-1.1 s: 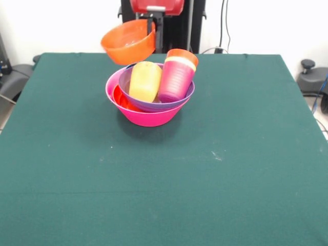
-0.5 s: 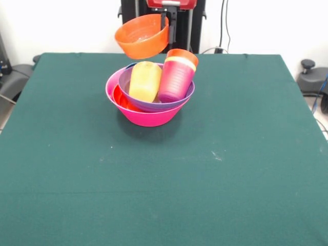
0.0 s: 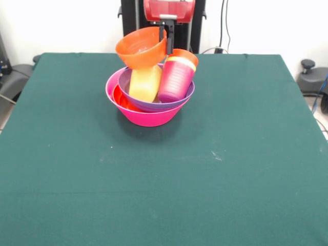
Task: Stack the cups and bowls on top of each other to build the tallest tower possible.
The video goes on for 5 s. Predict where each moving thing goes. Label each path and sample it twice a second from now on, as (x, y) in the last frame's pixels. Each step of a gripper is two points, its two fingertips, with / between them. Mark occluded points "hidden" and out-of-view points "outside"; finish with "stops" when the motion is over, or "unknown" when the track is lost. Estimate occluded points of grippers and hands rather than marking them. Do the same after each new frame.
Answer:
orange bowl: (142, 48) (142, 51) (138, 54) (132, 55) stops
gripper: (168, 55)/(168, 55) (170, 59)/(165, 59) (175, 59)/(157, 58) (170, 54)/(151, 53) (156, 32)/(137, 30) (153, 12)/(133, 9) outside outside outside outside outside

